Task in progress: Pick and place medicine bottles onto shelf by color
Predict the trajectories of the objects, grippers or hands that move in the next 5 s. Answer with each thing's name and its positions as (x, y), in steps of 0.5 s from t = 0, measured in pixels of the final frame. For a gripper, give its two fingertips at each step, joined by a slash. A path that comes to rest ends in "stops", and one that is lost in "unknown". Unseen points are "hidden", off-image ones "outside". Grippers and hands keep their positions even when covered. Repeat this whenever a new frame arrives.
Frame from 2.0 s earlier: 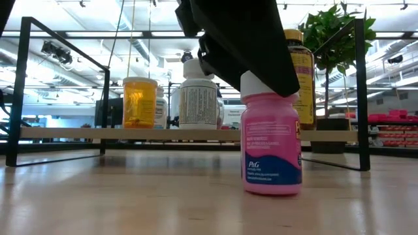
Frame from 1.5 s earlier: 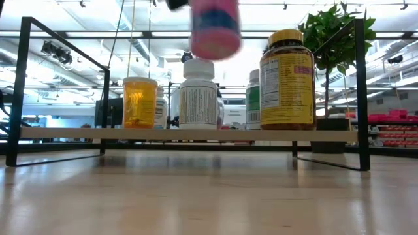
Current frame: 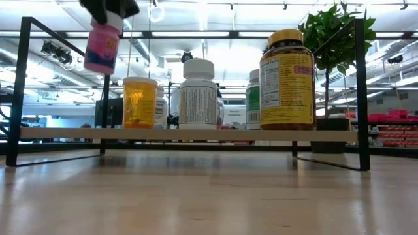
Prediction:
pink Pepto bottle: (103, 42) (100, 76) (102, 80) (113, 82) (94, 92) (94, 91) (96, 100) (91, 100) (78, 99) stops
robot's left gripper: (120, 39)/(105, 27) (119, 73)/(104, 65) (121, 77)/(107, 71) (137, 73)/(127, 66) (103, 92)/(90, 85) (113, 86)/(102, 79) (108, 88)/(97, 81) (101, 89)/(89, 82) (123, 45)/(114, 29) outside outside

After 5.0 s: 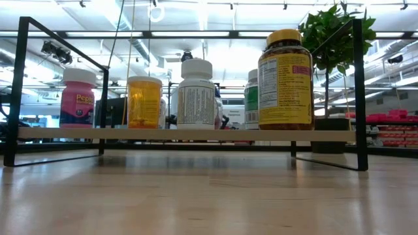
white bottle with teal stripes: hidden hidden hidden hidden (405, 132) (352, 130) (322, 129) (274, 128) (196, 127) (178, 126) (172, 126)
robot's right gripper: outside outside outside outside outside (327, 154)/(327, 154) (407, 175)/(407, 175) (348, 145)/(348, 145) (208, 101)/(209, 102) (249, 81)/(250, 81) outside

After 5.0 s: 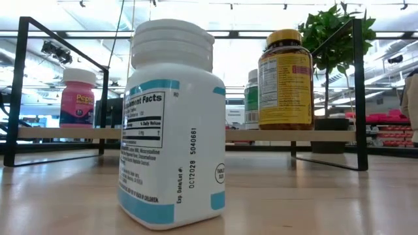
white bottle with teal stripes: (172, 126) (172, 126) (172, 126) (172, 126) (170, 126) (170, 126) (159, 91) (144, 46) (132, 18) (135, 27) (123, 56)
robot's left gripper: outside outside (203, 4)/outside (215, 38)/outside (208, 79)/(132, 50) (204, 84)/(141, 62) (199, 114)/(151, 103) (195, 60)/(164, 18) (142, 15)/outside (132, 24)/(139, 15) (118, 50)/(130, 47)

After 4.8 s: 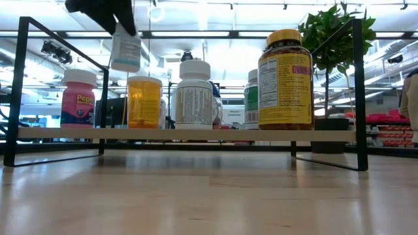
white bottle with teal stripes: (126, 47) (118, 70) (114, 77) (115, 80) (116, 83) (130, 85) (126, 95) (119, 105) (122, 108) (126, 108) (128, 108)
small white bottle with blue label: (154, 108) (154, 108) (154, 108) (154, 108) (154, 108) (161, 108) stops
robot's left gripper: (123, 40)/(134, 35) (114, 63)/(130, 62) (109, 69)/(127, 68) (115, 71)/(131, 70) (122, 73)/(120, 74) (144, 75)/(141, 75) (137, 85)/(132, 84) (130, 96)/(126, 95) (135, 96)/(130, 96) (129, 98)/(123, 97) (141, 80)/(137, 76)

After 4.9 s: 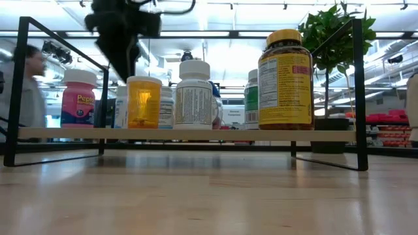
white bottle with teal stripes: (128, 108) (128, 108) (128, 108) (121, 108) (117, 108) stops
robot's left gripper: (134, 89)/(129, 87) (145, 75)/(148, 73) (145, 85)/(149, 82) (140, 97)/(142, 95) (132, 98)/(132, 96) (152, 82)/(155, 79) (173, 81)/(178, 77) (171, 85)/(175, 82) (170, 91)/(174, 88) (167, 92)/(171, 89) (165, 53)/(169, 44)

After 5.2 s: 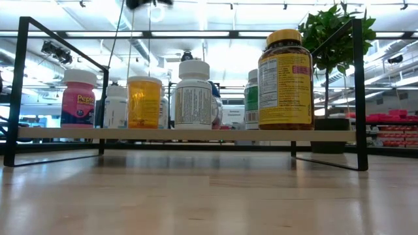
robot's left gripper: (172, 8)/outside outside outside outside outside outside outside (102, 10)/(101, 8) (104, 15)/(103, 13) stops
robot's right gripper: outside outside outside outside outside (330, 0)/(330, 4) (336, 16)/(336, 17) (334, 45)/(334, 45) (323, 67)/(323, 67) (321, 50)/(320, 51) (330, 7)/(329, 9)

